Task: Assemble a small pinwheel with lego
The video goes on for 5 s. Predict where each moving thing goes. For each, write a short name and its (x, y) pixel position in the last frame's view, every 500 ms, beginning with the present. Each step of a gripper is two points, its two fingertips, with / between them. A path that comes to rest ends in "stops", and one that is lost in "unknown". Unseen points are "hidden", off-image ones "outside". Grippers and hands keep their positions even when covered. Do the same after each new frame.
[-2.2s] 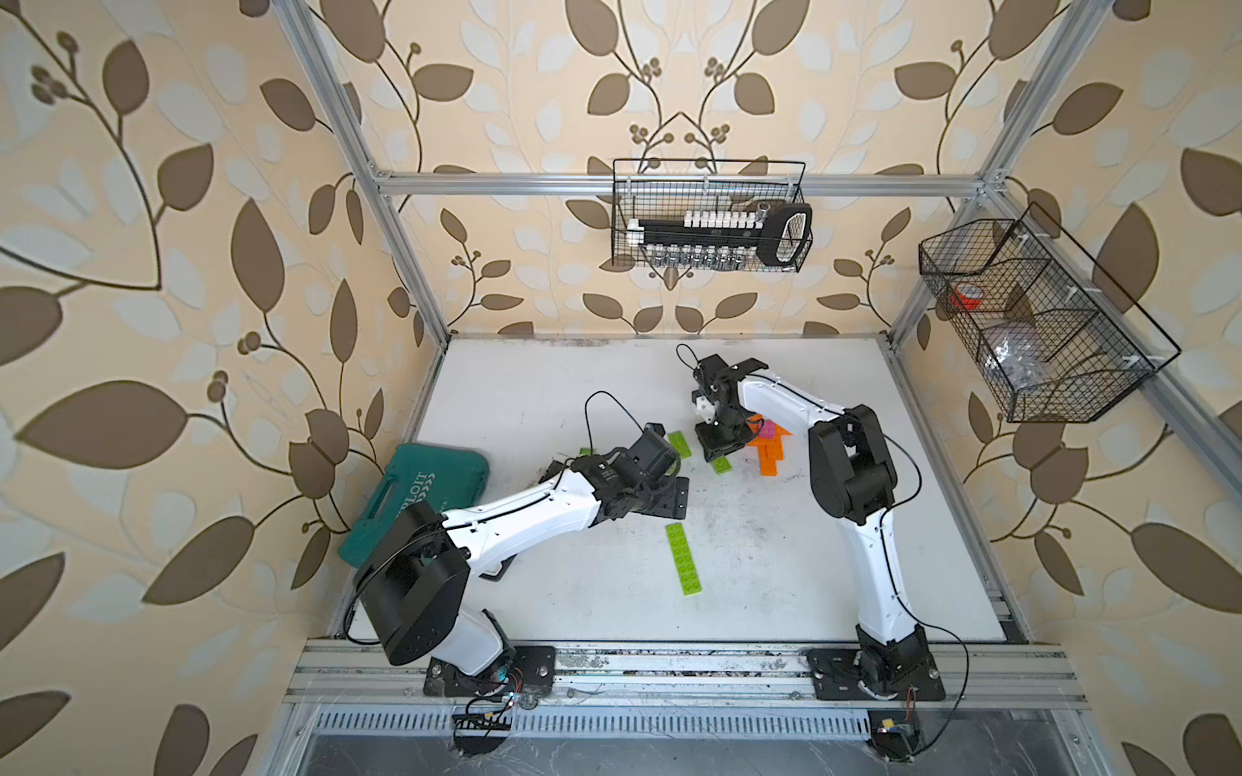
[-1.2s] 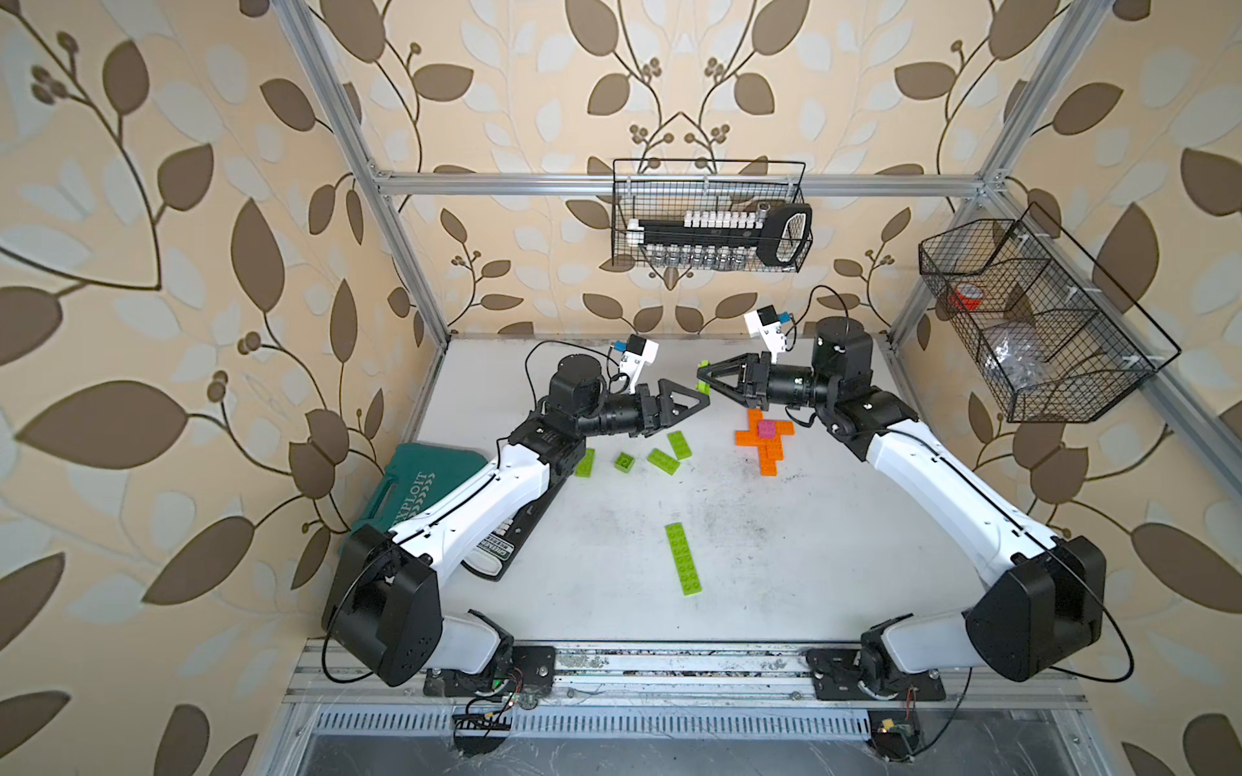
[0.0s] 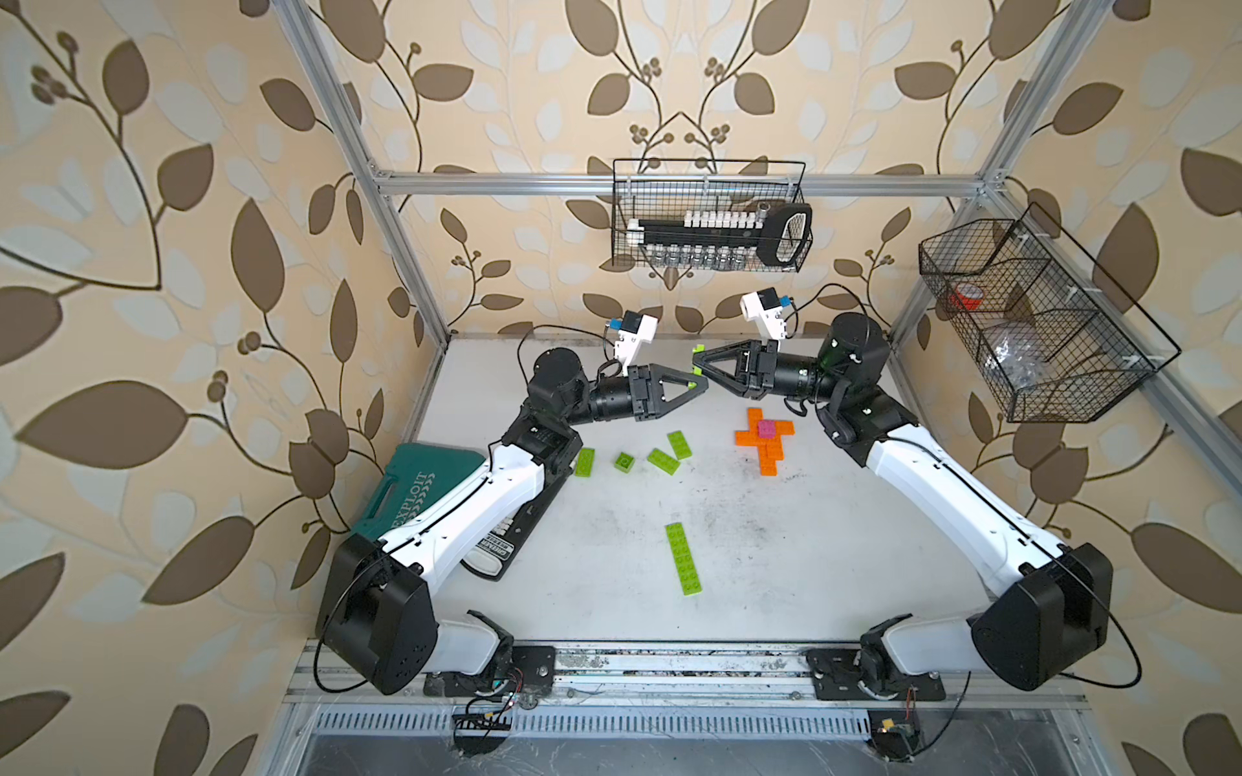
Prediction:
lime green lego brick: (695, 369) (693, 384) (697, 433) hidden hidden hidden hidden (716, 526) (716, 528) (720, 529) (730, 532)
robot's left gripper: (705, 387)/(707, 383) (700, 396)/(704, 393) (691, 475)/(707, 477) (709, 523)/(726, 527) (706, 537)/(723, 540) (711, 541)/(733, 544) (689, 528)/(714, 529) (630, 489)/(660, 481) (595, 485)/(621, 472) (602, 491)/(629, 479) (629, 509)/(659, 503)
robot's right gripper: (695, 360)/(695, 363) (698, 363)/(701, 374) (767, 380)/(804, 403) (841, 412)/(892, 439) (850, 418)/(900, 445) (848, 425)/(896, 452) (833, 455)/(872, 474) (728, 516)/(756, 518) (702, 525)/(737, 527) (713, 531)/(742, 535) (714, 529)/(738, 529)

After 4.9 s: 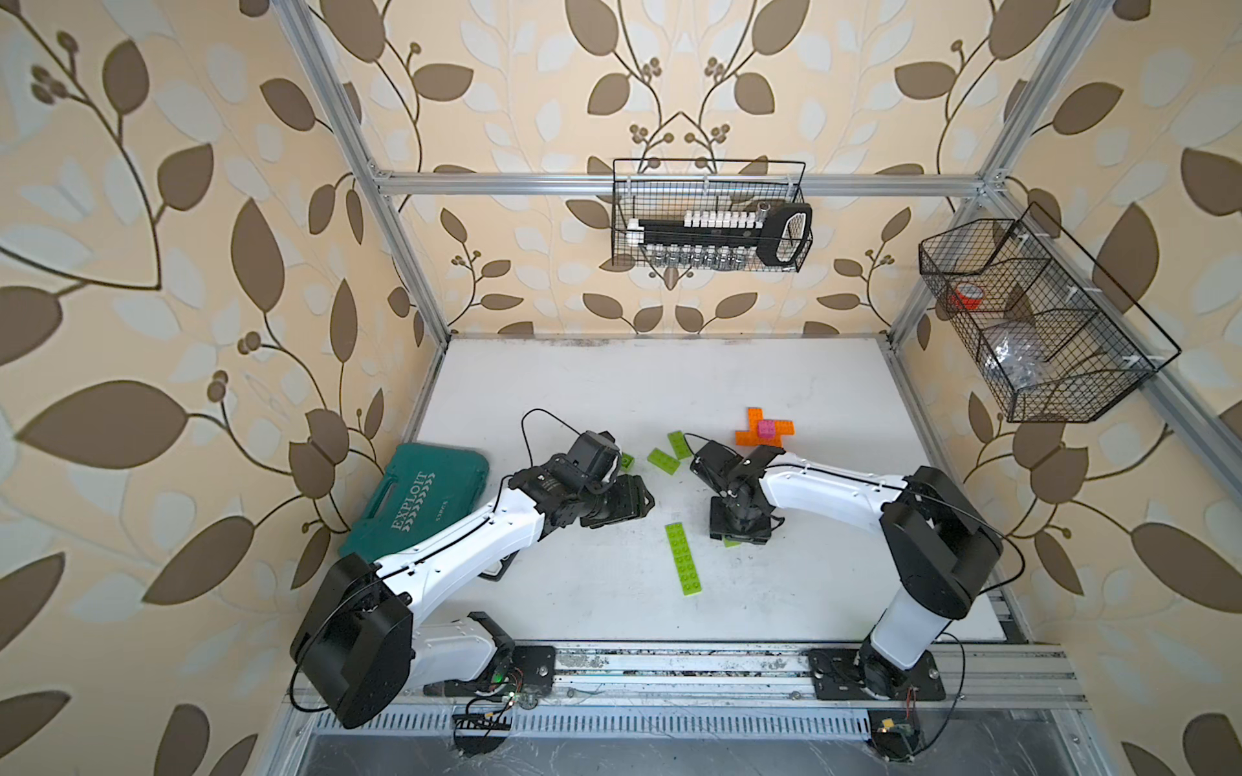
lime green lego brick: (730, 532) (730, 532) (729, 532) (728, 532) (732, 533) (734, 533) (732, 535) (720, 539) (701, 546) (693, 551) (694, 554)
robot's left gripper: (623, 510)/(653, 503) (656, 543)/(686, 548) (650, 538)/(680, 541) (649, 537)/(678, 540) (649, 537)/(678, 540) (649, 537)/(678, 540) (646, 533)/(675, 534) (630, 533)/(657, 529) stops
robot's right gripper: (720, 536)/(746, 539) (725, 524)/(732, 523) (725, 530)/(728, 529) (722, 529)/(726, 529) (727, 533)/(732, 532) (728, 535)/(731, 535) (728, 535)/(730, 535) (713, 547)/(715, 546) (696, 550)/(698, 550) stops

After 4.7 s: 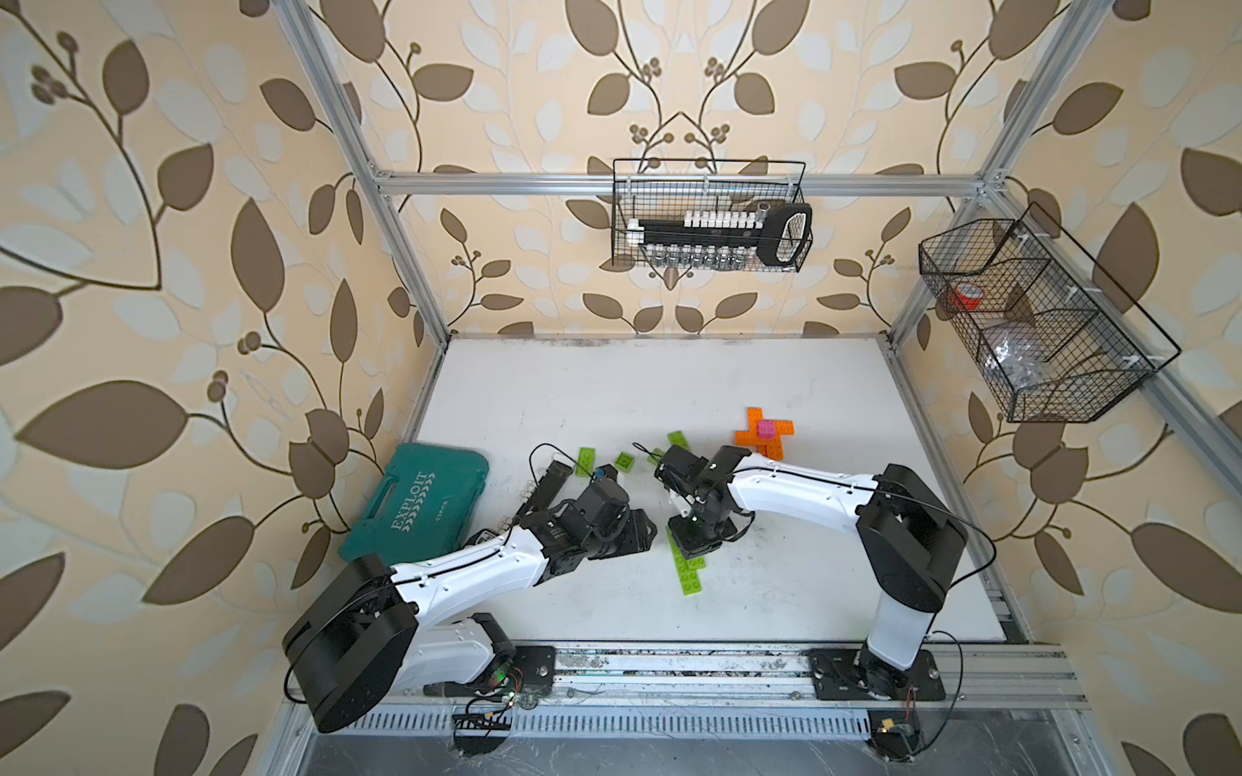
lime green lego brick: (693, 553) (696, 554) (701, 551) (704, 549) (722, 545) stops
long lime green lego plate: (683, 557) (684, 556) (691, 555) (695, 553) (712, 551) stops
robot's left gripper: (628, 536)/(655, 530) (628, 537)/(654, 532) (627, 537)/(653, 532) (624, 532)/(652, 529) (644, 527)/(673, 527) (623, 501)/(659, 500) (639, 462)/(679, 475) (652, 456)/(686, 475) (651, 459)/(681, 477) (655, 460)/(680, 474) (654, 489)/(684, 497)
robot's right gripper: (690, 555)/(691, 554) (691, 556)/(693, 556) (696, 554)/(698, 554) (701, 552)/(703, 551) (712, 553)/(722, 550) (709, 517)/(724, 514) (734, 473)/(758, 476) (744, 469)/(766, 473) (744, 469)/(766, 473) (745, 472)/(766, 476) (759, 472)/(782, 477)

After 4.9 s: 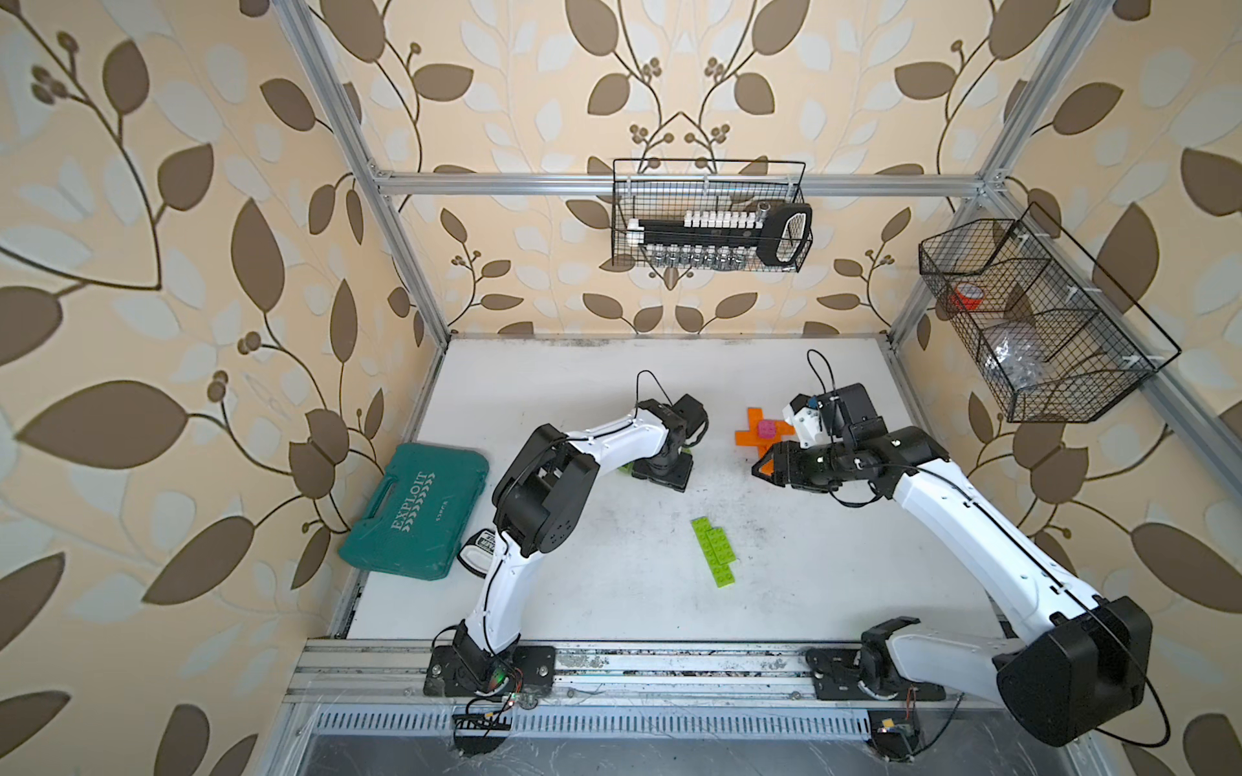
robot's left gripper: (651, 478)/(679, 487) (663, 510)/(695, 511) (670, 512)/(707, 509) (664, 506)/(701, 501) (630, 505)/(663, 499) (626, 506)/(651, 493) stops
robot's right gripper: (755, 472)/(778, 476) (771, 485)/(796, 494) (775, 483)/(801, 492) (760, 493)/(785, 497) (686, 500)/(696, 497) (679, 507)/(684, 505) stops

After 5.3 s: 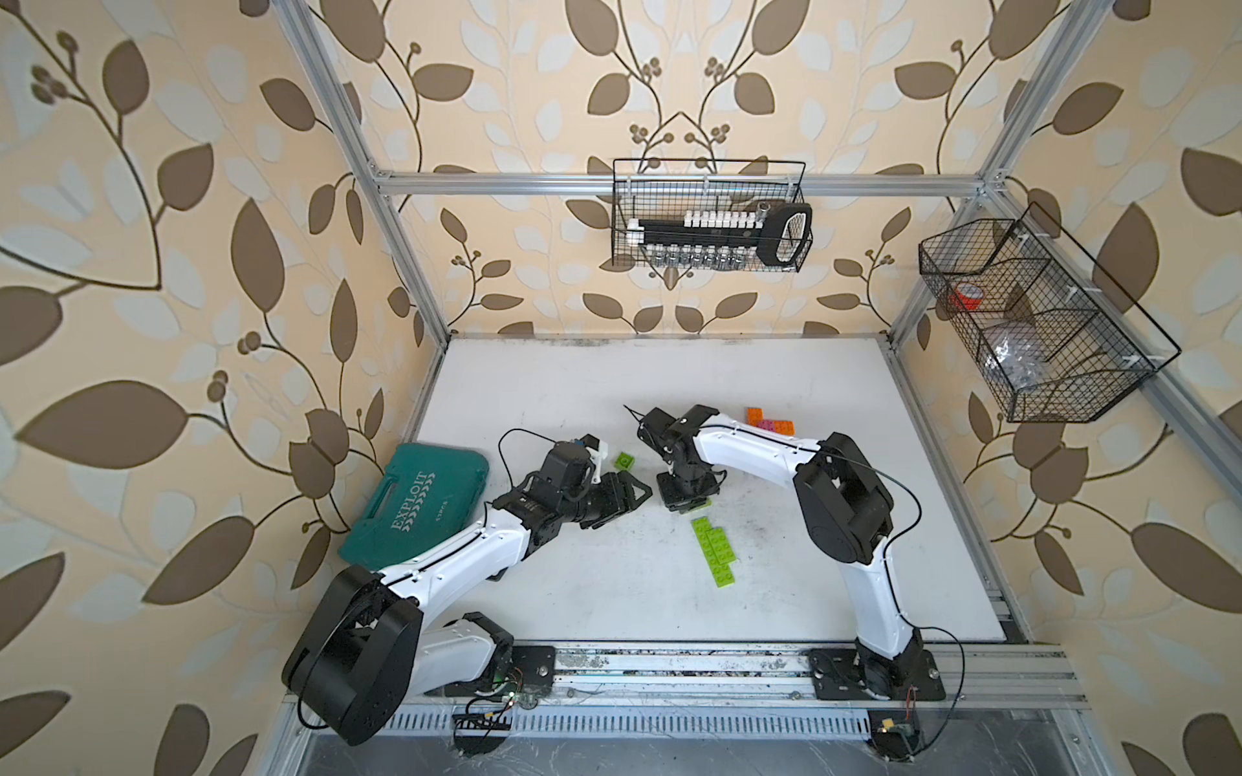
lime green lego brick: (693, 501) (693, 501) (697, 501) (697, 501) (711, 507) (718, 512) stops
robot's left gripper: (627, 504)/(650, 492) (627, 505)/(650, 493) (626, 506)/(650, 494) (622, 510)/(647, 499) (633, 528)/(665, 526) (638, 528)/(670, 525) (639, 527)/(670, 524) (639, 527)/(670, 524) (638, 527)/(670, 524) (632, 522)/(664, 519) (628, 517)/(660, 514)
robot's right gripper: (683, 510)/(687, 509) (683, 508)/(688, 507) (685, 505)/(688, 505) (686, 505)/(687, 505) (702, 504)/(703, 504) (705, 517)/(707, 517) (707, 523)/(708, 522) stops

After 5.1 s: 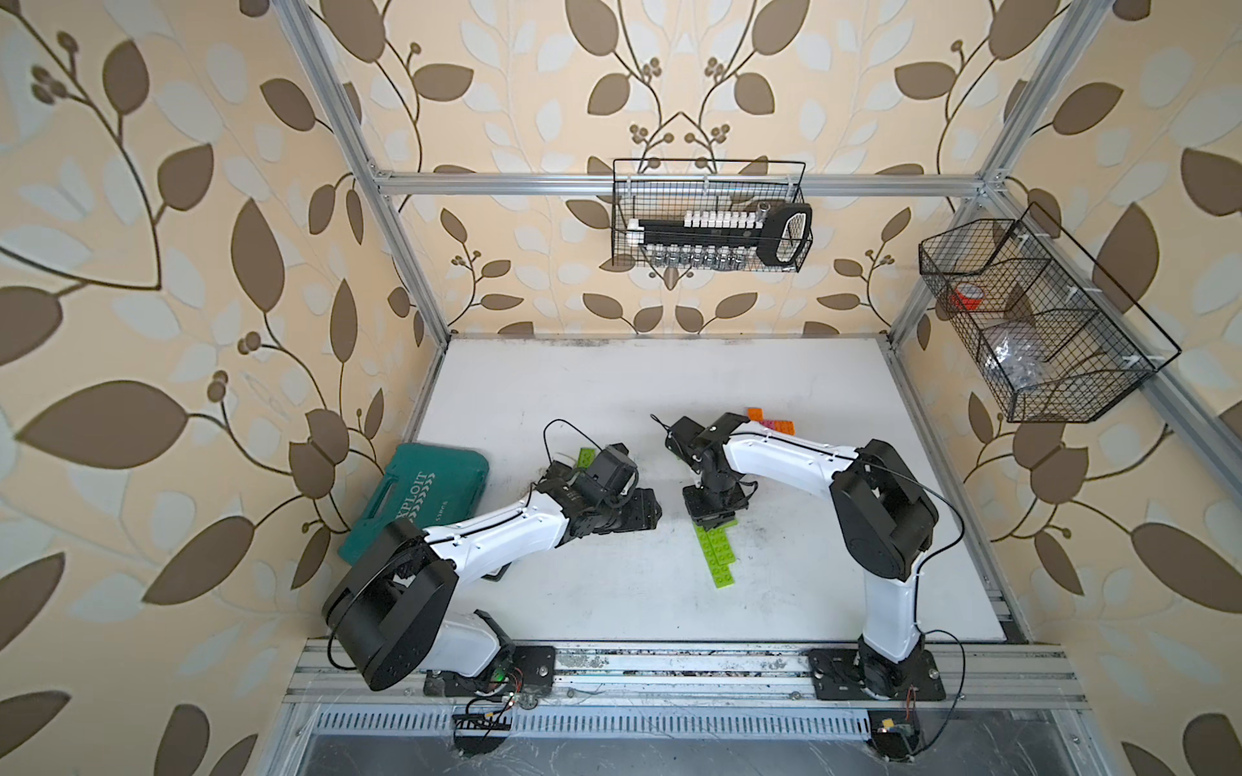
lime green lego brick: hidden hidden hidden (679, 444) (681, 446) (681, 447) (679, 452) (664, 499) (666, 520) stops
robot's left gripper: (628, 517)/(660, 513) (627, 516)/(659, 512) (628, 484)/(661, 482) (643, 459)/(677, 457) (611, 453)/(642, 445) (612, 458)/(642, 450) (607, 466)/(638, 457) (589, 513)/(621, 502) (608, 537)/(640, 528) (627, 526)/(652, 516) (621, 525)/(642, 512)
robot's right gripper: (708, 527)/(713, 526) (705, 525)/(714, 523) (715, 475)/(730, 474) (706, 457)/(722, 458) (671, 439)/(693, 437) (674, 445)/(689, 442) (673, 451)/(683, 449) (660, 496)/(669, 493) (658, 520)/(674, 514) (673, 517)/(681, 514) (674, 522)/(679, 520)

